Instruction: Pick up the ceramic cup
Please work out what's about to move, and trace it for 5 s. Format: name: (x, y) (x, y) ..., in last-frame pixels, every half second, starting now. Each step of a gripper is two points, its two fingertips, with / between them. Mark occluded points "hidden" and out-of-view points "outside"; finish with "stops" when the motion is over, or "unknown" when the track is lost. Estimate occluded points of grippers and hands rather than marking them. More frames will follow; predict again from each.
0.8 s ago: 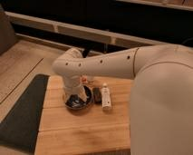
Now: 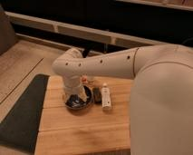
robot's right gripper: (67, 102)/(86, 100) (67, 102)/(86, 100) (67, 102)/(86, 100) (67, 102)/(86, 100) (73, 88)/(90, 85) (86, 80)/(103, 79) (93, 82)/(109, 81) (97, 78)/(112, 77) (94, 71)/(108, 70) (96, 71)/(110, 70) (96, 70)/(109, 68)

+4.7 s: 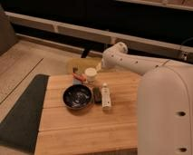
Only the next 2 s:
white ceramic cup: (91, 75) (91, 75) (91, 75) (90, 74) (93, 68)
robot's right gripper: (97, 71)/(111, 69) (95, 70)/(108, 68) (90, 71)/(103, 69) (92, 75)/(97, 74) (97, 69)/(98, 69)

